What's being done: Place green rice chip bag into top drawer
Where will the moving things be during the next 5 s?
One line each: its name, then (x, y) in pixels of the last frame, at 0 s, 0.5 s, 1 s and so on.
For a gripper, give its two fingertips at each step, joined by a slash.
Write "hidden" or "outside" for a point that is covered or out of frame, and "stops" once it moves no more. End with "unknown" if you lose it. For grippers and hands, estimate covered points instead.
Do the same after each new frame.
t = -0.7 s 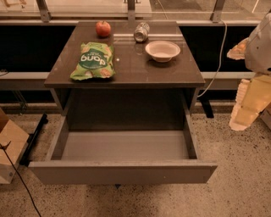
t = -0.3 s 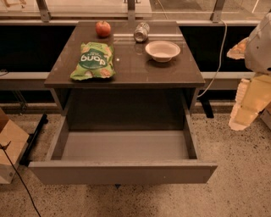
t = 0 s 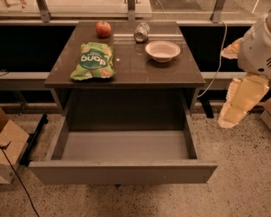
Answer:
robot gripper with yellow fingers: (224, 125)/(222, 54) (197, 116)/(201, 51) (168, 107)/(176, 47) (143, 97)/(152, 43) (126, 91)/(136, 42) (109, 83)/(120, 40) (99, 80)/(111, 41) (93, 80)/(106, 43) (86, 79)/(100, 46) (87, 77)/(99, 49) (89, 71)/(95, 55)

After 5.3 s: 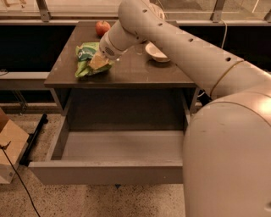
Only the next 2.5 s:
green rice chip bag: (93, 60) (100, 69) (107, 79) (115, 92) (121, 113) (128, 133)
robot gripper with yellow fingers: (91, 66)/(94, 59) (99, 73)/(102, 65) (108, 81)/(111, 71) (116, 92)/(119, 82) (123, 111)/(126, 102) (129, 130)/(132, 121)

